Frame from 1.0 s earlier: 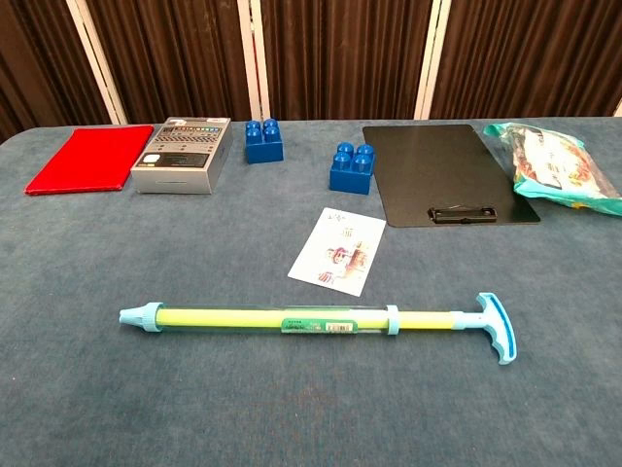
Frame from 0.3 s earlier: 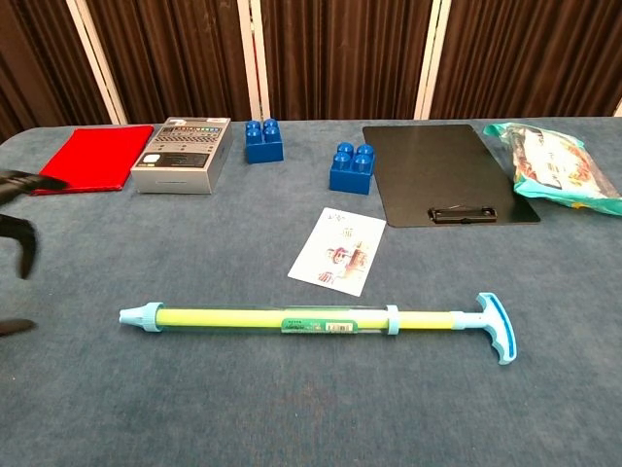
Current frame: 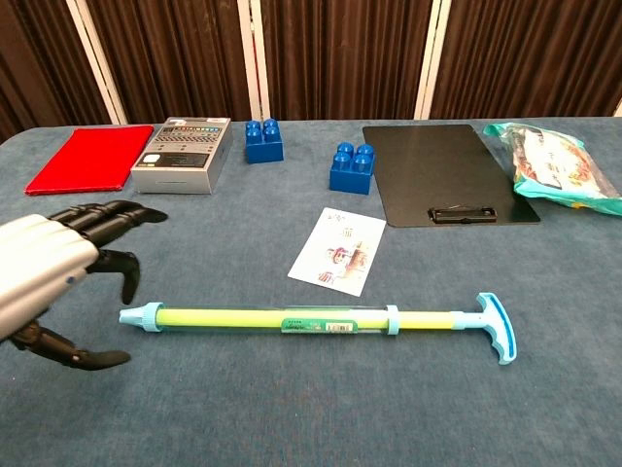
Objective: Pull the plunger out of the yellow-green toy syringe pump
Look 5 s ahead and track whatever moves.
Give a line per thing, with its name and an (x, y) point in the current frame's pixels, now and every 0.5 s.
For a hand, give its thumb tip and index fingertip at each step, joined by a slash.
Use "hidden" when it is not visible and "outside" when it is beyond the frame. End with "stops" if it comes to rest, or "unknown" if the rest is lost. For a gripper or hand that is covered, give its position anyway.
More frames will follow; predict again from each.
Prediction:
yellow-green toy syringe pump: (320, 320) (320, 320) (320, 320) (307, 296) (319, 307) (331, 315) (339, 319) (344, 319) (348, 316) (356, 302) (364, 275)
left robot hand: (129, 357)/(126, 303) (181, 334)/(184, 289) (198, 336)/(194, 305) (205, 332)/(194, 304) (213, 340)/(204, 311) (222, 347)/(214, 318) (228, 349)/(221, 320) (233, 349)/(226, 319) (233, 344)/(227, 314) (226, 336)/(219, 305) (202, 324)/(197, 290)
right robot hand: outside outside outside outside (588, 353)/(540, 268) (558, 342)/(521, 272) (514, 339)/(489, 285) (487, 330)/(469, 295) (487, 317)/(487, 295) (511, 291)/(522, 269) (549, 250)/(568, 225)

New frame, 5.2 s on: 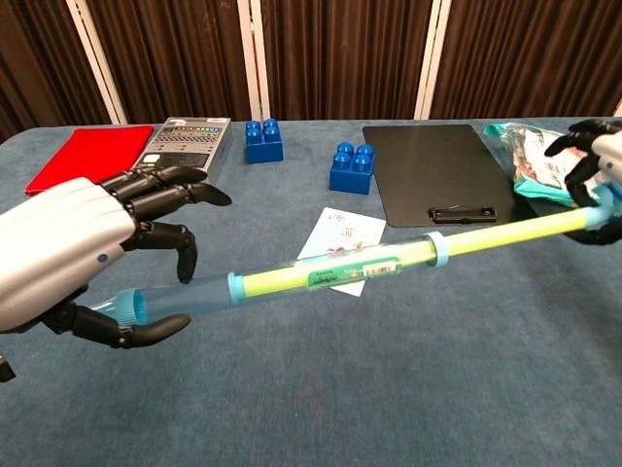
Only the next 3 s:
yellow-green toy syringe pump: (366, 264) (373, 241) (381, 225) (389, 222) (398, 229) (376, 281) (377, 283)
left robot hand: (190, 318)/(185, 282) (159, 320)/(156, 281) (141, 326)/(138, 285) (141, 327)/(138, 286) (150, 321)/(148, 283) (143, 303)/(181, 205) (87, 294)/(121, 187)
right robot hand: (566, 233)/(590, 206) (588, 199)/(614, 174) outside outside outside outside outside

